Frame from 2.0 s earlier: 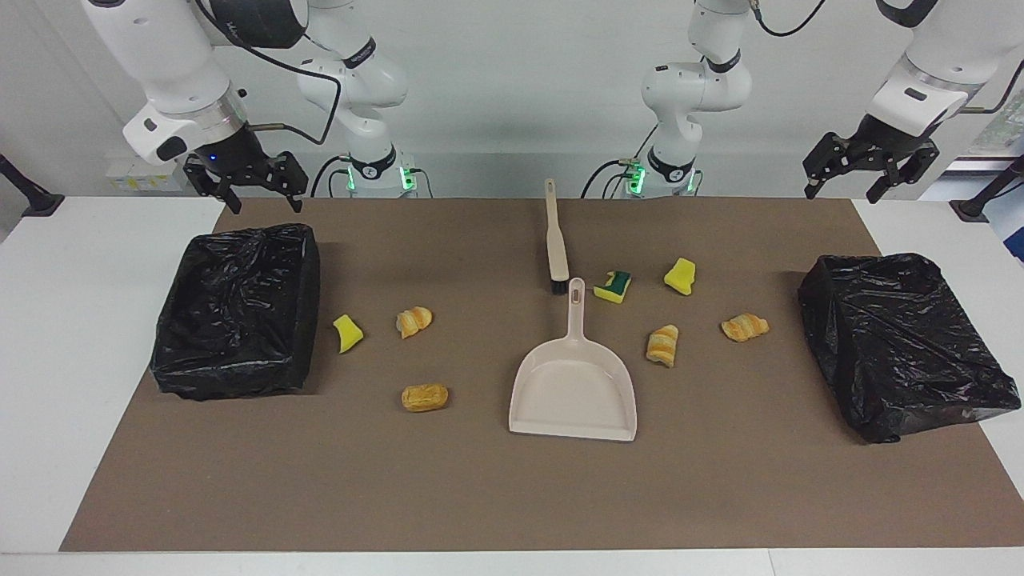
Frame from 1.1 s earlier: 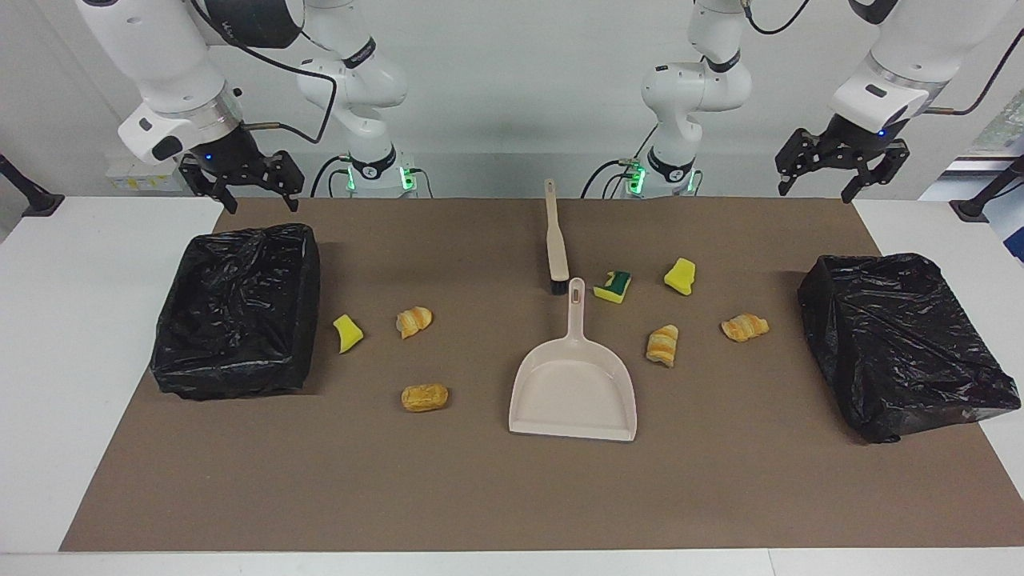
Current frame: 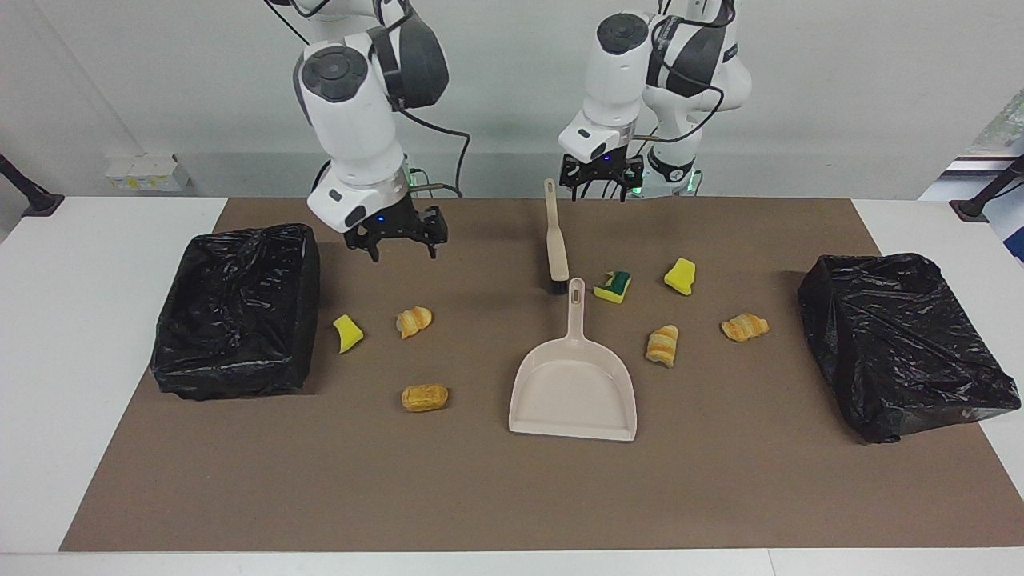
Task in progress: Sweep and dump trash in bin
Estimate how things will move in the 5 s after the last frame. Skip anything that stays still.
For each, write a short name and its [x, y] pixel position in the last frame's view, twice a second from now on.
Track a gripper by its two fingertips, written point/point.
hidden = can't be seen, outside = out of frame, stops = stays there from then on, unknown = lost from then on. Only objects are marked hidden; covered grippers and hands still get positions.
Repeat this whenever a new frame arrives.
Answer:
beige dustpan: [573, 381] [573, 381] [573, 381] [573, 381] [573, 381] [558, 383] [550, 398] [534, 408] [561, 384] [532, 358] [521, 334]
beige hand brush: [555, 242] [555, 242] hidden hidden hidden hidden hidden [560, 245] [564, 248] [597, 266] [631, 282]
green and yellow sponge: [613, 286] [613, 286] [613, 286] [613, 286] [613, 286] [613, 286] [613, 286] [613, 286] [613, 286] [618, 287] [647, 289]
robot's left gripper: [576, 198]/[621, 199] [552, 216]/[593, 217] [542, 221]/[580, 223] [546, 226]/[572, 228] [555, 228]/[566, 228] [555, 226]/[569, 227] [555, 224]/[575, 226] [557, 216]/[577, 219] [564, 218]/[574, 220] [593, 238]/[603, 239] [623, 249]/[634, 249]
robot's right gripper: [376, 258]/[428, 254] [473, 278]/[521, 280] [527, 301]/[571, 309] [547, 305]/[588, 314] [558, 303]/[588, 308] [564, 307]/[580, 309] [562, 316]/[578, 319] [527, 318]/[544, 317] [503, 310]/[519, 301] [457, 306]/[469, 294] [451, 294]/[458, 281]

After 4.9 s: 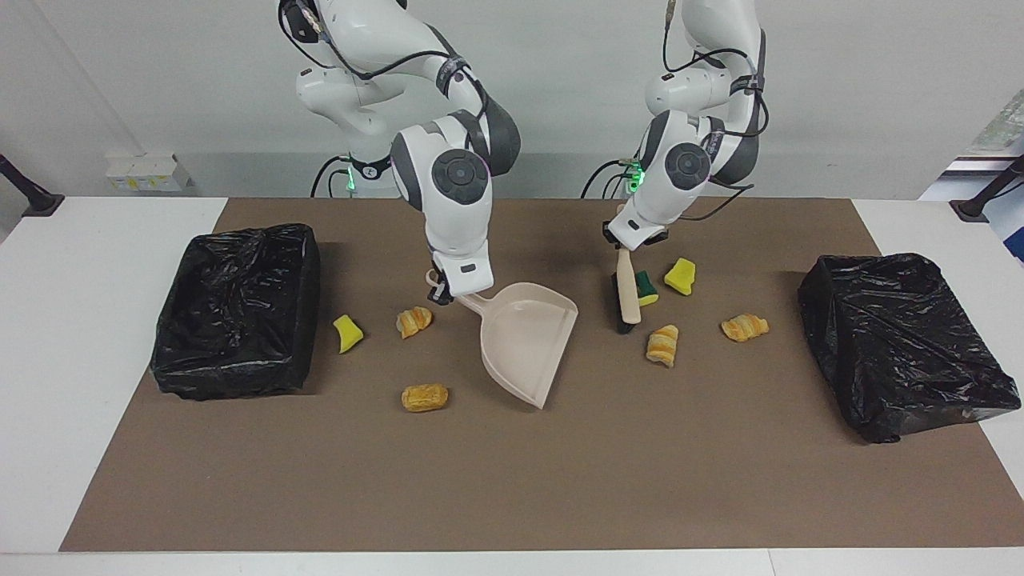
beige dustpan: [520, 336] [528, 321] [540, 310] [545, 298] stops
beige hand brush: [626, 282] [662, 286] [726, 282] [773, 282] [732, 281] [677, 279] [625, 278] [655, 256] [670, 255] [632, 286] [596, 282]
green and yellow sponge: [643, 288] [669, 296] [685, 295] [686, 294] [660, 294] [630, 293] [600, 293] [600, 287] [598, 287] [577, 291] [543, 288]
yellow sponge piece: [680, 275] [681, 275] [683, 274] [683, 274] [671, 272] [656, 269] [642, 267] [640, 267] [637, 269] [604, 286] [572, 282]
small croissant: [662, 344] [680, 352] [689, 356] [690, 357] [687, 358] stops
small croissant: [744, 328] [744, 328] [744, 328] [744, 328] [707, 329] [663, 330] [621, 331] [621, 331] [621, 331] [621, 331] [602, 338]
robot's left gripper: [619, 248]/[629, 248] [652, 256]/[662, 257] [713, 248]/[725, 248] [759, 251]/[770, 249] [736, 255]/[747, 253] [659, 248]/[669, 246] [604, 245]/[614, 243] [632, 220]/[642, 216] [638, 227]/[647, 222] [605, 262]/[614, 259] [581, 248]/[592, 247]
robot's right gripper: [449, 297]/[457, 284] [458, 299]/[462, 286] [472, 298]/[474, 285] [479, 288]/[480, 275] stops

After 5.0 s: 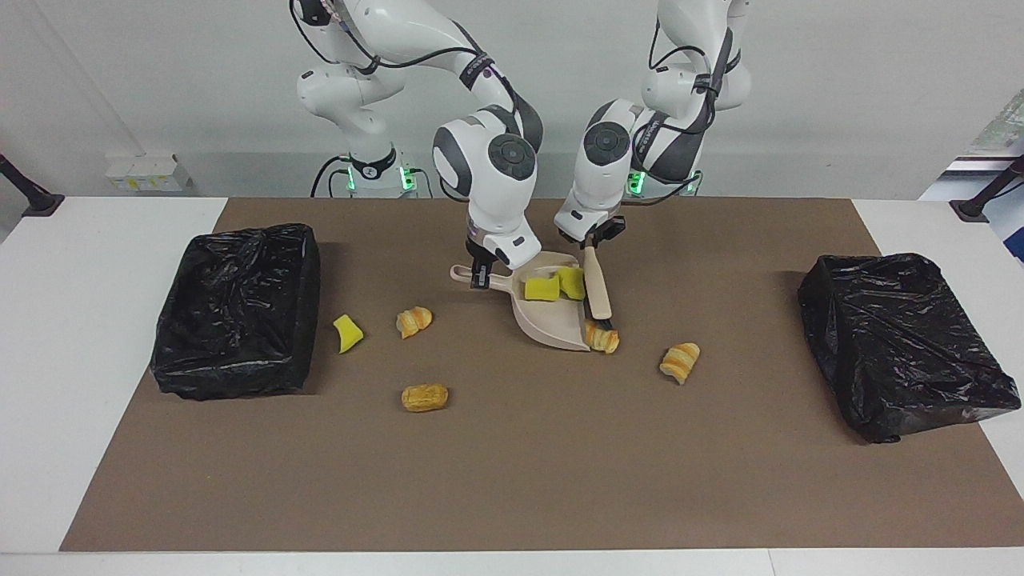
beige dustpan: [541, 296] [539, 296] [536, 294] [534, 296] [535, 297] [540, 304] [541, 310] [514, 315] [441, 309] [353, 298] [265, 288]
beige hand brush: [595, 282] [650, 288] [721, 334] [704, 343] [624, 306] [595, 280] [597, 252] [583, 222] [562, 212] [556, 213] [551, 213]
green and yellow sponge: [542, 288] [541, 288] [537, 286] [536, 286] [534, 283] [528, 283] [524, 287] [497, 292] [420, 283] [335, 271] [252, 260]
yellow sponge piece: [571, 282] [570, 282] [568, 282] [565, 280] [560, 274] [556, 275] [553, 280] [526, 285] [454, 275] [372, 264] [293, 257]
small croissant: [680, 362] [680, 362] [680, 362] [668, 355] [595, 319] [570, 310] [558, 311] [531, 316] [459, 307] [376, 298] [295, 291]
small croissant: [602, 338] [605, 338] [605, 338] [600, 334] [569, 312] [550, 303] [541, 303] [514, 308] [440, 299] [355, 289] [271, 281]
robot's left gripper: [581, 248]/[592, 247] [642, 249]/[654, 250] [722, 296]/[734, 298] [713, 308]/[724, 312] [629, 269]/[639, 273] [575, 235]/[586, 238] [598, 217]/[610, 218] [576, 185]/[587, 185] [547, 183]/[557, 183] [547, 186]/[557, 186] [533, 187]/[568, 190]
robot's right gripper: [476, 288]/[477, 274] [474, 288]/[475, 274] [471, 283]/[473, 270] [468, 282]/[471, 269] [468, 282]/[471, 269] [470, 290]/[473, 277] [475, 305]/[476, 292] [446, 310]/[447, 296] [365, 303]/[367, 288] [254, 297]/[256, 281] [142, 272]/[146, 257]

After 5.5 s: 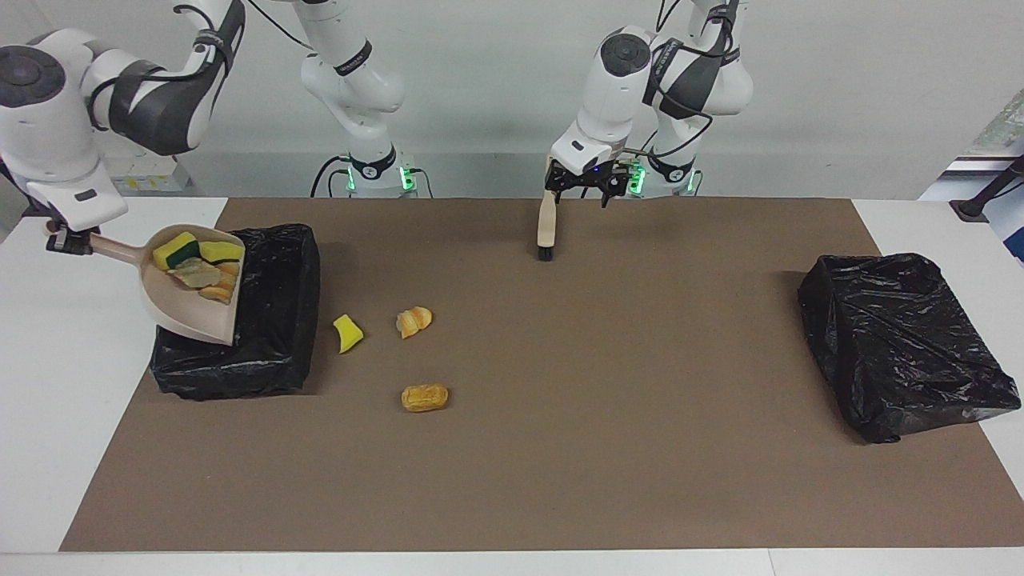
beige dustpan: [184, 278] [172, 249] [229, 255] [325, 290] [422, 329] [517, 368] [574, 370] [580, 373] stops
green and yellow sponge: [176, 250] [236, 277] hidden hidden hidden [256, 286] stops
yellow sponge piece: [221, 251] [266, 268] hidden hidden hidden [282, 274] stops
small croissant: [221, 285] [259, 304] hidden hidden hidden [272, 310] stops
small croissant: [195, 274] [261, 288] hidden hidden hidden [283, 293] stops
robot's left gripper: [558, 202]/[601, 205] [661, 236]/[710, 238] [775, 205]/[831, 208] [785, 193]/[842, 197] [783, 193]/[840, 197] [783, 193]/[840, 196] [784, 193]/[841, 196] [784, 193]/[841, 196] [783, 191]/[840, 195] [701, 236]/[755, 238] [605, 300]/[652, 300]
robot's right gripper: [84, 250]/[91, 234] [70, 224]/[77, 207] [125, 208]/[134, 192] [249, 224]/[263, 212] [380, 248]/[396, 240] [481, 293]/[497, 288] [559, 300]/[574, 298] [550, 303]/[584, 300] [533, 264]/[577, 264] [529, 214]/[569, 215] [532, 190]/[568, 191]

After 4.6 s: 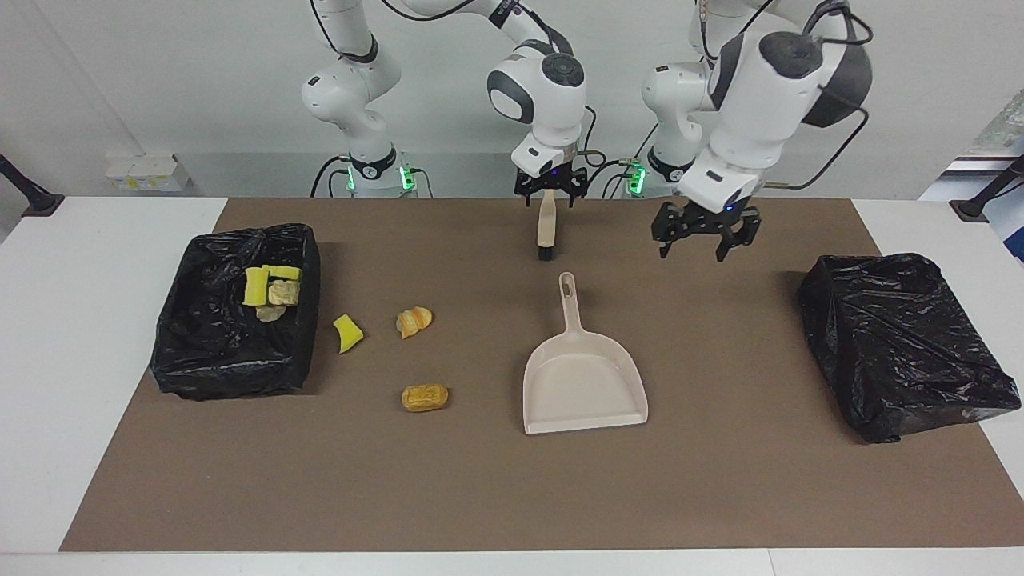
beige dustpan: [582, 374] [582, 374] [582, 374] [586, 377] [602, 357] [603, 343] [593, 339] [582, 327] [581, 319] [581, 312] [581, 305]
beige hand brush: [547, 213] [547, 213] [547, 213] [547, 213] [547, 215] [507, 244] [429, 284] [351, 312] [346, 312] [391, 303] [383, 324]
yellow sponge piece: [347, 333] [347, 333] [347, 333] [347, 333] [347, 333] [347, 333] [347, 333] [347, 333] [360, 332] [416, 330] [430, 330]
small croissant: [414, 322] [414, 322] [414, 322] [414, 322] [414, 322] [414, 322] [414, 322] [414, 322] [419, 319] [437, 306] [442, 302]
robot's left gripper: [665, 255]/[717, 258] [584, 309]/[629, 309] [550, 320]/[588, 320] [569, 327]/[584, 327] [616, 302]/[630, 307] [639, 296]/[650, 306] [631, 298]/[641, 309] [619, 291]/[627, 302] [620, 288]/[627, 299] [621, 280]/[628, 291] [621, 274]/[628, 284]
robot's right gripper: [529, 205]/[568, 206] [532, 190]/[567, 191] [538, 192]/[558, 192] [543, 192]/[552, 192] [544, 193]/[553, 194] [511, 212]/[521, 213] [424, 255]/[436, 256] [337, 278]/[350, 279] [338, 282]/[349, 283] [401, 267]/[413, 267] [360, 284]/[373, 283]

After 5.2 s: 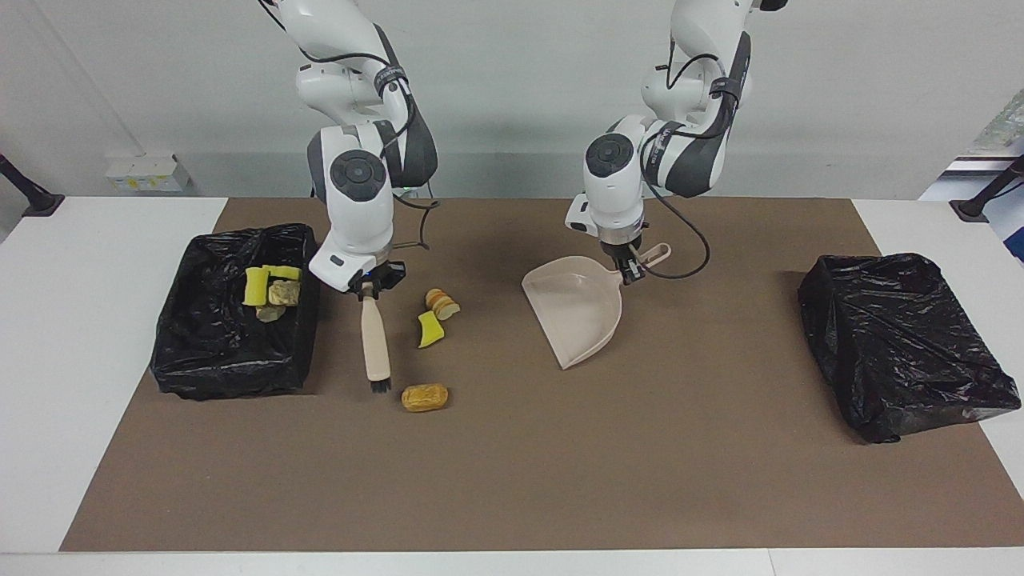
beige hand brush: [374, 334] [402, 379] [450, 348] [428, 330] [385, 316] [407, 303] [461, 312] [531, 307] [536, 293] [482, 294] [462, 301]
yellow sponge piece: [430, 330] [430, 330] [430, 330] [430, 330] [430, 330] [437, 332] [478, 338] [555, 339] [595, 334] stops
small croissant: [442, 302] [442, 302] [442, 302] [442, 302] [442, 302] [448, 304] [479, 303] [510, 296] stops
golden bread roll: [424, 397] [427, 394] [498, 364] [517, 355] [517, 355] [517, 355] [524, 359] [538, 368] [533, 364] stops
robot's left gripper: [621, 273]/[628, 283] [621, 272]/[628, 282] [622, 272]/[628, 282] [622, 272]/[628, 283] [619, 278]/[625, 288] [627, 287]/[634, 298] stops
robot's right gripper: [362, 298]/[374, 296] [377, 348]/[389, 344] [443, 317]/[452, 310] [395, 292]/[407, 287] [371, 283]/[383, 282] [407, 270]/[418, 271] [455, 284]/[466, 286] [535, 278]/[546, 278] [531, 259]/[542, 256] [459, 269]/[470, 266] [456, 244]/[467, 243]

